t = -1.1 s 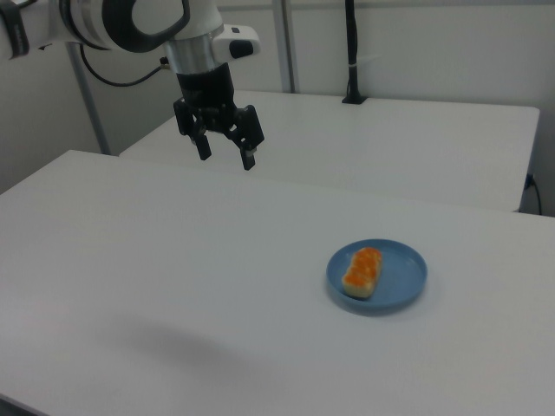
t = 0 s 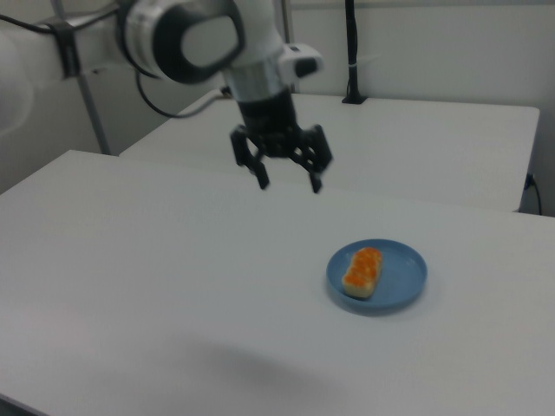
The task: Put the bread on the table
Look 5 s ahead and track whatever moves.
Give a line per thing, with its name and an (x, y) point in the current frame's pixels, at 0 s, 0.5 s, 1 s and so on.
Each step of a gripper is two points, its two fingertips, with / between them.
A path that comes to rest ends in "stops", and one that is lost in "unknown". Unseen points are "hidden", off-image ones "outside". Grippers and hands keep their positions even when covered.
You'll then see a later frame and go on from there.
orange-topped bread: (362, 272) (362, 272) (362, 271) (361, 270) (338, 261) (282, 239) (235, 223) (222, 233) (209, 242) (199, 250) (199, 250)
gripper: (316, 189)/(268, 186) (378, 234)/(332, 234) (379, 264)/(339, 257) (375, 279)/(341, 267) (367, 277)/(354, 272) (324, 244)/(312, 241) (221, 224)/(211, 221) (202, 244)/(193, 242) (209, 249)/(192, 244) (219, 232)/(192, 225) (232, 176)/(199, 168)

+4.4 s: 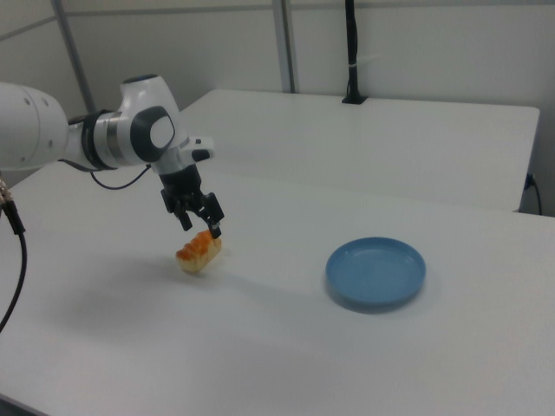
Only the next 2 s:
gripper: (216, 236)/(189, 229) (231, 183)/(200, 175) (244, 165)/(204, 154) (240, 163)/(200, 152) (230, 163)/(193, 152)

